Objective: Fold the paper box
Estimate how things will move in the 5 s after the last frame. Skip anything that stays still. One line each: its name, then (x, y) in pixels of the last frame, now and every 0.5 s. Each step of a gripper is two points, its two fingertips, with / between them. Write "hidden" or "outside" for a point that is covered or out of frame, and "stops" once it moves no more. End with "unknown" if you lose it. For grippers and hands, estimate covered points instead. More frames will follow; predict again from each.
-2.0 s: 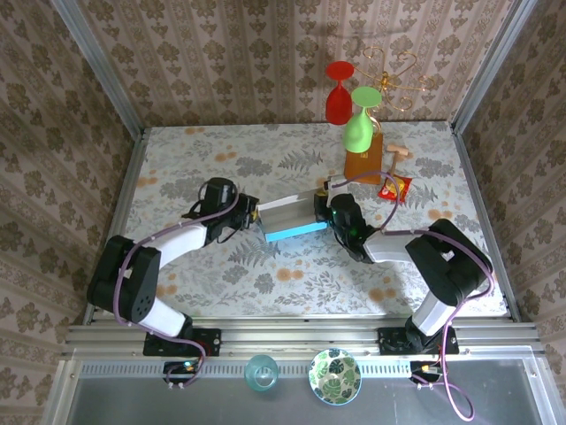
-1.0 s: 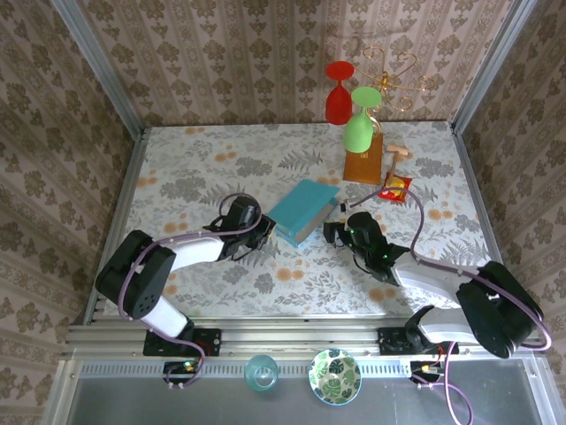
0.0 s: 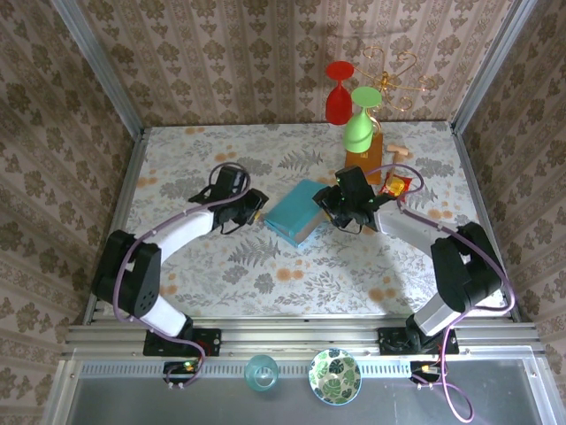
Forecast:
light blue paper box: (300, 212) (301, 213) (302, 213) (302, 213) (305, 212) (308, 211) (302, 214) (296, 219) (290, 220) (290, 217) (295, 218)
robot's left gripper: (259, 212)/(265, 202) (262, 226)/(271, 216) (268, 227)/(273, 220) (267, 228)/(273, 220) (274, 233)/(281, 223) (282, 227)/(283, 226) (273, 228)/(273, 227) (262, 230)/(262, 230) (259, 230)/(260, 230) (254, 226)/(256, 223) (240, 195)/(245, 191)
robot's right gripper: (316, 201)/(325, 212) (321, 216)/(330, 227) (321, 218)/(329, 227) (328, 210)/(338, 221) (338, 206)/(350, 216) (344, 203)/(354, 213) (340, 195)/(353, 204) (321, 206)/(334, 213) (309, 208)/(320, 217) (306, 212)/(311, 219) (310, 207)/(314, 217)

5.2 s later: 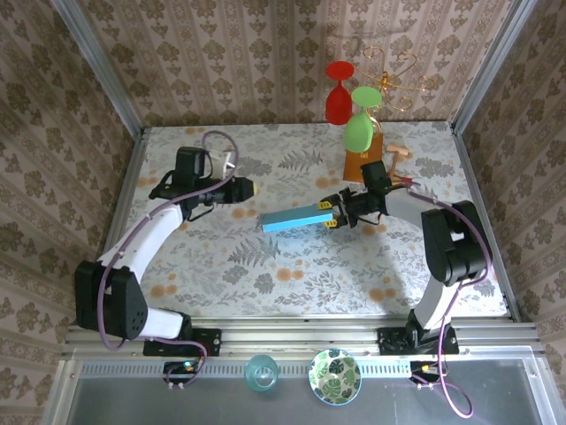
light blue paper box: (297, 220) (310, 222) (313, 222) (316, 221) (317, 220) (317, 219) (316, 219) (316, 217) (317, 214) (318, 209) (320, 206)
robot's left gripper: (248, 189)/(256, 189) (257, 208)/(264, 216) (269, 216)/(275, 225) (280, 210)/(282, 212) (282, 210)/(282, 211) (280, 209)/(284, 213) (276, 208)/(279, 211) (278, 210)/(278, 210) (279, 204)/(279, 204) (282, 197)/(282, 197) (285, 191)/(285, 192)
robot's right gripper: (318, 209)/(322, 220) (334, 216)/(336, 225) (336, 218)/(337, 227) (338, 218)/(339, 226) (338, 217)/(340, 225) (338, 215)/(339, 223) (338, 215)/(339, 223) (338, 213)/(339, 222) (338, 211)/(338, 219) (339, 208)/(339, 217) (340, 207)/(339, 215)

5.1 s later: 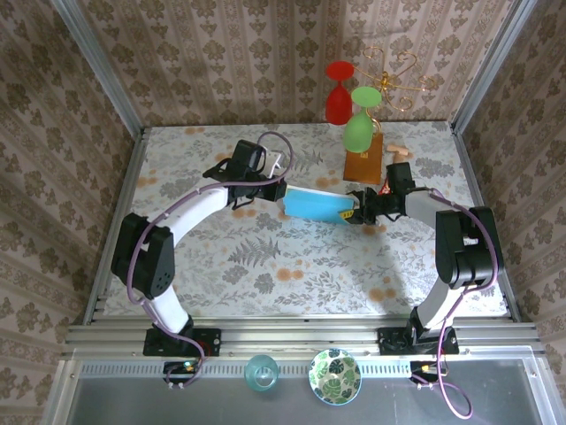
robot's left gripper: (285, 191)/(286, 191) (289, 188)/(290, 188) (292, 184)/(292, 184) stops
robot's right gripper: (340, 206)/(340, 215) (344, 208)/(343, 219) (349, 203)/(348, 220) (371, 197)/(370, 216) (384, 169)/(392, 176) (371, 193)/(380, 193) (370, 191)/(379, 190) (365, 192)/(376, 190) (362, 194)/(372, 193) (362, 192)/(371, 191) (364, 189)/(371, 189)

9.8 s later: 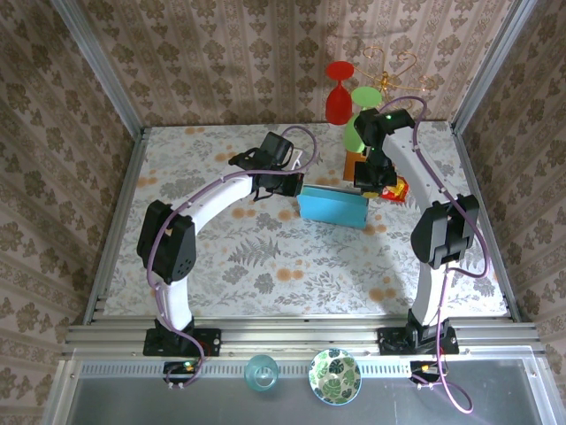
robot's right gripper: (368, 196)/(368, 196) (367, 196)/(367, 196) (367, 196)/(367, 196) (366, 195)/(367, 195) (366, 201)/(366, 201) (365, 208)/(365, 208) (363, 182)/(373, 190) (373, 181)/(379, 196) (370, 189)/(374, 202) (369, 195)/(372, 202) (369, 198)/(371, 202)

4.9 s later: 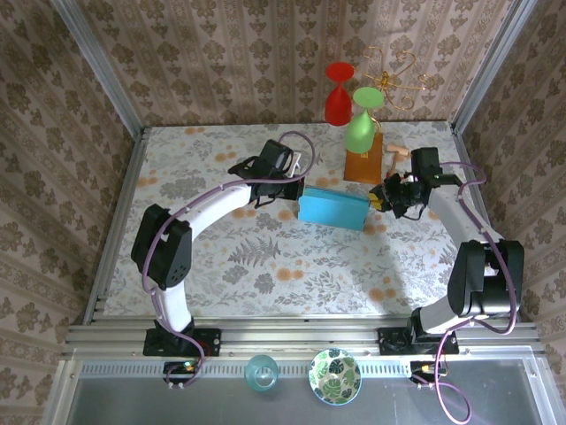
robot's left gripper: (300, 191)/(301, 191) (297, 192)/(304, 193) (291, 201)/(302, 201) (286, 202)/(299, 199) (285, 192)/(296, 186) (291, 190)/(300, 184) (294, 190)/(301, 185) (297, 191)/(301, 188) (295, 194)/(301, 189) (293, 188)/(299, 183) (296, 189)/(300, 185)

